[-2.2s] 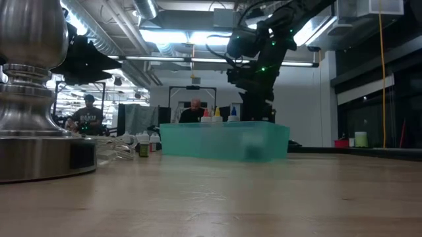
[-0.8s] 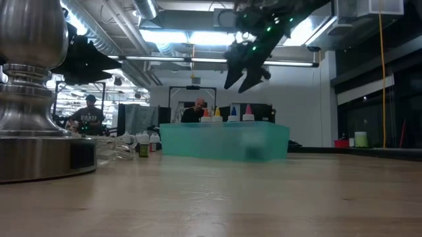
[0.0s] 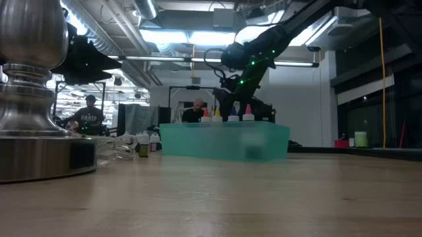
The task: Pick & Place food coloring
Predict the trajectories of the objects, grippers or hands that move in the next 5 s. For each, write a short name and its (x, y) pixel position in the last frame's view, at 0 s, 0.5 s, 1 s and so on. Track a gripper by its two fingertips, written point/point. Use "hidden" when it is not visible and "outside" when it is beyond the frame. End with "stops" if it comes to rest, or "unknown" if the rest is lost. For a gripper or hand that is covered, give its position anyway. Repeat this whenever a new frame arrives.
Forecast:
purple-capped squeeze bottle: hidden hidden hidden hidden hidden (267, 93) (270, 111) (270, 129) stops
robot's right gripper: (221, 124)/(236, 126) (221, 128)/(235, 131) (224, 129)/(233, 131) (231, 120)/(236, 121) (248, 100)/(253, 100) (263, 80)/(268, 82) (261, 99)/(265, 101) (260, 120)/(264, 121) (252, 111)/(260, 116) (248, 68)/(258, 79) (276, 52)/(283, 69)

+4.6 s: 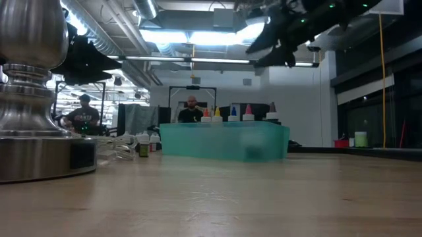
robot's right gripper: (248, 51)/(256, 66) (287, 61)/(294, 77) (299, 72)/(305, 87) (308, 79)/(317, 95) (313, 79)/(325, 94) (321, 70)/(333, 85) (332, 47)/(341, 65) stops

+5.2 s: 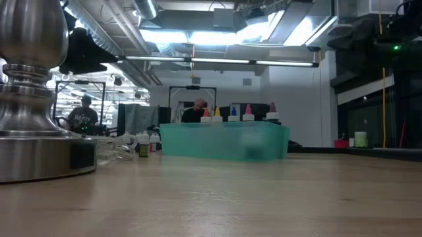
robot's left gripper: (107, 71)/(118, 64) (120, 66)/(140, 56) (141, 64)/(166, 52) (149, 73)/(180, 64) (138, 83)/(178, 81) (127, 107)/(168, 114) (124, 126)/(165, 133) (124, 141)/(165, 146) (130, 141)/(158, 145) (136, 141)/(150, 143) (140, 142)/(146, 142)

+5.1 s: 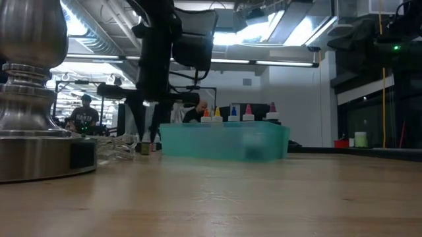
small green-labeled bottle: (146, 144) (174, 119) (193, 95) (209, 91) (219, 105) (228, 120) hidden hidden hidden hidden hidden
robot's left gripper: (144, 140)/(150, 140) (172, 117)/(178, 117) (190, 94)/(196, 93) (205, 91)/(210, 89) (210, 93)/(213, 92) (227, 110)/(229, 110) (230, 130)/(232, 130) (234, 141)/(236, 142) (234, 143)/(237, 144) (239, 123)/(246, 122) (223, 98)/(235, 95)

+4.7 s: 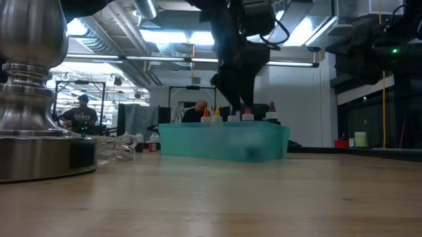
small red-labeled bottle: (152, 143) (152, 143) (152, 143) (152, 143) (152, 143) (152, 143) (152, 143) (152, 143) (158, 130) (169, 109) (182, 85)
robot's left gripper: (236, 110)/(247, 108) (214, 92)/(229, 88) (190, 82)/(209, 80) (169, 94)/(188, 95) (157, 109)/(178, 110) (146, 131)/(167, 133) (140, 143)/(162, 144) (145, 142)/(156, 143) (151, 143)/(155, 143) (165, 120)/(169, 120) (180, 85)/(183, 84)

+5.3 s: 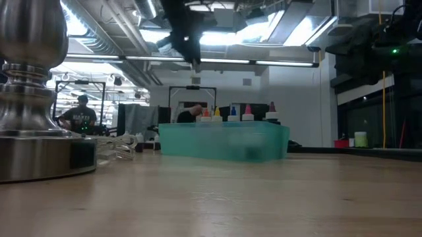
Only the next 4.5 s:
small red-labeled bottle: (196, 65) (211, 59) (215, 80) hidden hidden hidden hidden hidden hidden hidden
robot's left gripper: (195, 65)/(199, 64) (212, 55)/(213, 54) (214, 82)/(215, 81) (219, 116)/(220, 116) (226, 138)/(226, 138) (226, 144)/(226, 144) (222, 138)/(224, 139) (217, 106)/(225, 104) (201, 80)/(219, 80) (183, 82)/(203, 80)

